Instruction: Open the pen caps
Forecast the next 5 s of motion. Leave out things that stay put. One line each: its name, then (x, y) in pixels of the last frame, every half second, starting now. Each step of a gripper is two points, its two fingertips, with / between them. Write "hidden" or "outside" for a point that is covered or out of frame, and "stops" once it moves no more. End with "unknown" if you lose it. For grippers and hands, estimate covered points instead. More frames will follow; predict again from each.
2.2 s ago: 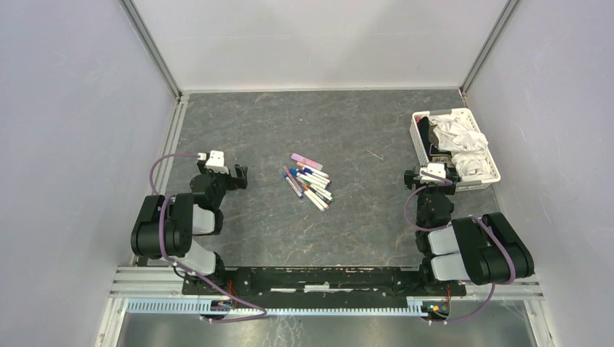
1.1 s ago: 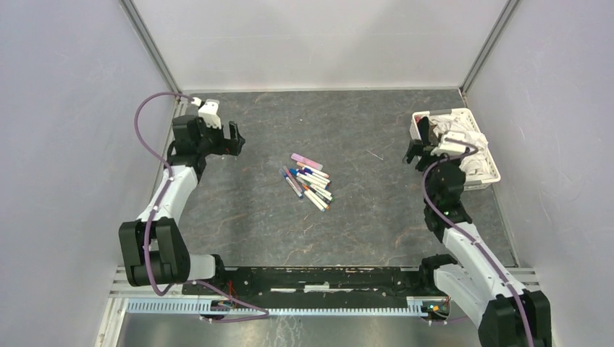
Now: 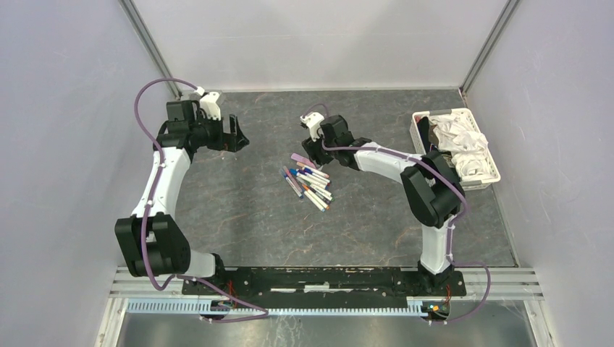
pink highlighter body: (310, 162) (310, 162) (312, 162) (315, 162) (310, 155) (293, 164) (284, 182) (282, 186) (282, 188) (283, 192) (283, 194)
pink highlighter cap: (297, 157) (297, 157) (300, 156) (304, 155) (299, 147) (280, 158) (270, 178) (268, 183) (268, 185) (267, 189) (267, 191)
robot's left gripper: (226, 137)/(248, 141) (228, 144)/(248, 149) (228, 144)/(248, 149) (228, 143)/(248, 150) (237, 147)/(253, 160) (266, 159)/(272, 183) (271, 173)/(273, 190) (273, 185)/(273, 185) (272, 186)/(272, 186) (272, 171)/(272, 197) (269, 184)/(267, 205)
robot's right gripper: (311, 159)/(322, 149) (307, 158)/(313, 151) (307, 160)/(315, 153) (314, 166)/(318, 163) (312, 157)/(316, 154) (291, 179)/(292, 175) (281, 184)/(282, 180) (276, 188)/(278, 177) (276, 191)/(277, 187) (280, 195)/(280, 195) (277, 192)/(277, 192)

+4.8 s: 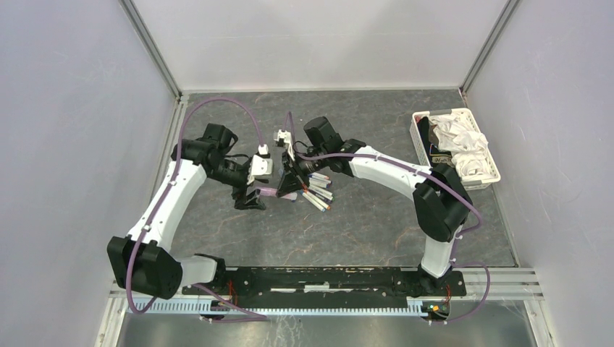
pink highlighter body: (283, 195) (283, 194) (282, 189) (298, 185) (348, 175) (364, 179) stops
pink highlighter cap: (267, 192) (267, 190) (266, 186) (249, 175) (253, 185) (261, 192) (265, 199) stops
peach marker cap: hidden hidden hidden (299, 169) (299, 169) (299, 169) (299, 169) (299, 169) (300, 165) (304, 160) (306, 157)
robot's left gripper: (269, 183)/(266, 207) (270, 189)/(269, 194) (271, 187)/(271, 192) (252, 172)/(252, 176) (259, 189)/(259, 193) (266, 190)/(267, 194) (267, 187)/(269, 202) (256, 152)/(264, 173) (254, 160)/(262, 181) (256, 163)/(262, 183) (257, 165)/(263, 185)
robot's right gripper: (278, 193)/(278, 193) (277, 191)/(277, 191) (273, 191)/(274, 189) (296, 187)/(296, 187) (345, 166)/(346, 166) (361, 176)/(367, 174) (357, 168)/(371, 163) (310, 164)/(319, 155) (311, 175)/(315, 171) (315, 169)/(319, 165) (317, 167)/(321, 164)

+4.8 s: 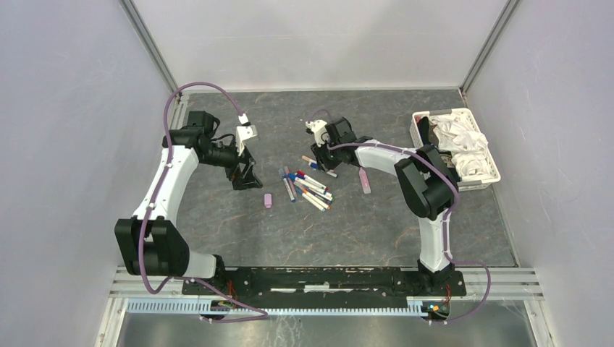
white marker with peach ends: (320, 167) (318, 166) (317, 165) (317, 165) (314, 163) (306, 169) (287, 192) (285, 193) (284, 194) (285, 195) (299, 195)
peach marker cap: (306, 158) (305, 158) (305, 158) (305, 157) (301, 155) (292, 161) (270, 186) (269, 188) hidden hidden hidden
robot's left gripper: (256, 164)/(262, 185) (257, 165)/(262, 186) (257, 165)/(262, 186) (257, 166)/(262, 187) (257, 166)/(262, 187) (269, 171)/(270, 196) (274, 176)/(271, 198) (270, 188)/(269, 193) (269, 191)/(269, 193) (269, 192)/(269, 195) (262, 184)/(262, 187)
robot's right gripper: (318, 167)/(323, 163) (315, 164)/(319, 160) (317, 160)/(321, 156) (317, 165)/(321, 162) (320, 164)/(320, 164) (307, 166)/(307, 166) (286, 187)/(286, 187) (284, 191)/(284, 191) (276, 193)/(277, 189) (271, 193)/(271, 192) (289, 192)/(289, 192)

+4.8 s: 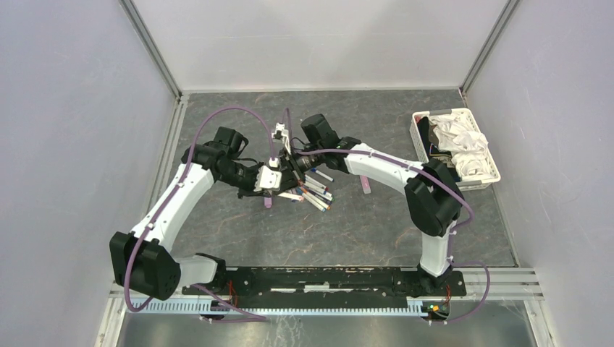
white marker with peach ends: (287, 196) (319, 194) (367, 176) (379, 181) stops
white marker with blue tip: (320, 173) (320, 173) (320, 173) (320, 173) (320, 173) (320, 173) (320, 173) (317, 171) (311, 169) (301, 178) (292, 188)
small blue marker cap: (311, 168) (311, 168) (311, 168) (311, 168) (311, 168) (311, 168) (310, 167) (307, 164) (302, 161) (289, 172) (278, 184)
robot's left gripper: (270, 192)/(269, 194) (252, 175)/(252, 177) (259, 202)/(259, 204) (260, 203)/(260, 210) (261, 191)/(261, 209) (253, 139)/(262, 164) (250, 145)/(261, 167) (253, 152)/(263, 174) (262, 162)/(266, 187) (275, 167)/(274, 193) (276, 185)/(274, 195)
robot's right gripper: (275, 192)/(275, 192) (306, 190)/(306, 190) (360, 170)/(360, 170) (378, 173)/(378, 173) (378, 175)/(388, 175) (344, 154)/(355, 150) (320, 175)/(325, 170) (323, 175)/(324, 174) (315, 171)/(315, 171) (293, 190)/(293, 190) (287, 192)/(287, 192)

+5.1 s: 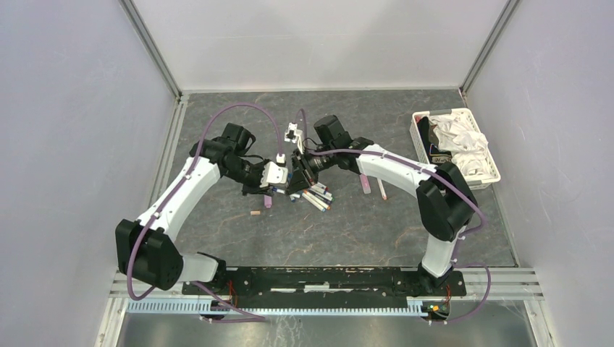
white marker with blue tip: (290, 191) (289, 192) (317, 194) (344, 188) (370, 182) (383, 182) (385, 186) stops
small blue marker cap: (274, 188) (274, 190) hidden hidden hidden hidden (252, 204) stops
robot's left gripper: (274, 191)/(273, 193) (272, 190)/(271, 193) (250, 175)/(250, 178) (254, 196)/(254, 199) (257, 201)/(257, 209) (260, 173)/(262, 196) (261, 150)/(265, 175) (253, 142)/(261, 168) (248, 145)/(257, 169) (249, 148)/(257, 172) (259, 166)/(258, 193)
robot's right gripper: (286, 193)/(287, 191) (278, 197)/(278, 197) (303, 204)/(303, 204) (362, 168)/(362, 168) (375, 180)/(375, 180) (372, 180)/(379, 180) (379, 180)/(386, 179) (332, 167)/(341, 162) (309, 188)/(314, 184) (312, 188)/(313, 187) (298, 195)/(298, 194)

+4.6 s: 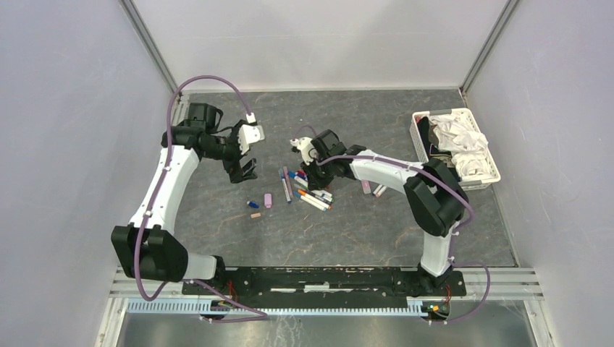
white marker with blue end: (308, 185) (295, 192) (286, 197) (286, 199) (292, 202) (321, 198) (362, 172) (358, 175) (361, 177) (375, 179) (373, 182)
large blue marker cap: (292, 174) (277, 182) (269, 187) hidden hidden hidden hidden hidden (257, 203) stops
robot's left gripper: (251, 151)/(257, 176) (261, 169)/(259, 196) (268, 187)/(265, 200) (267, 193)/(266, 195) (266, 193)/(265, 195) (244, 178)/(244, 180) (253, 194)/(253, 197) (256, 195)/(256, 203) (258, 175)/(259, 198) stops
robot's right gripper: (310, 187)/(311, 186) (295, 198)/(296, 197) (288, 197)/(288, 196) (281, 200)/(283, 196) (276, 199)/(276, 198) (309, 208)/(310, 207) (361, 167)/(364, 167) (350, 171)/(353, 171) (358, 168)/(361, 168) (375, 177)/(377, 177) (371, 180)/(376, 180)

